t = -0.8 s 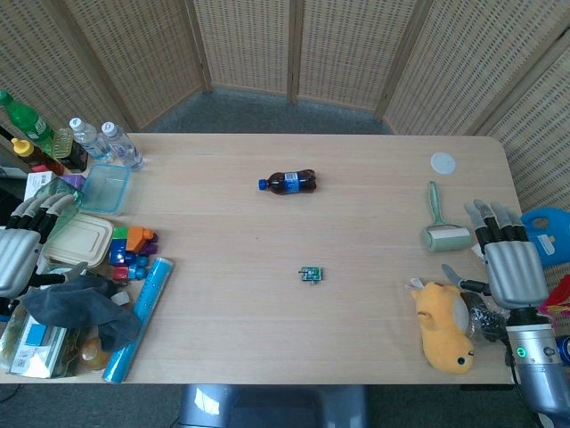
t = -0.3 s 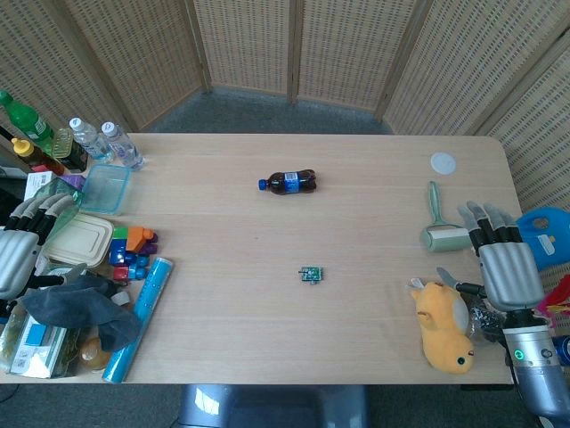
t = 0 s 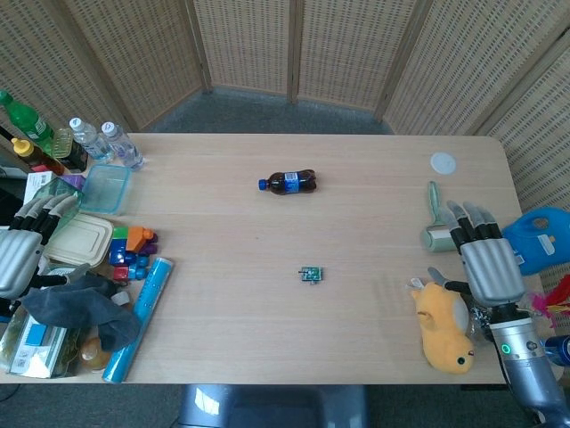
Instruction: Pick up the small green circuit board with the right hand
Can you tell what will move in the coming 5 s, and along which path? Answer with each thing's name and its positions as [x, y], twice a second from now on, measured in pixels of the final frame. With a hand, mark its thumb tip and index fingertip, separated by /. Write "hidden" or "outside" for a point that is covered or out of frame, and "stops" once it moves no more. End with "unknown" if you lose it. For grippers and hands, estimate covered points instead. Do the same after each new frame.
small green circuit board: [311, 274] [311, 274] [311, 274] [311, 274] [311, 274] [311, 274] [311, 274] [311, 274] [312, 274] [314, 270] [321, 249]
right robot hand: [429, 268]/[440, 211] [390, 274]/[386, 239] [359, 284]/[347, 255] [340, 288]/[326, 258] [330, 290]/[316, 259] [322, 292]/[309, 261] [317, 291]/[304, 261] [315, 286]/[305, 265] [314, 284]/[306, 266] [316, 280]/[308, 262] [323, 261]/[315, 241]

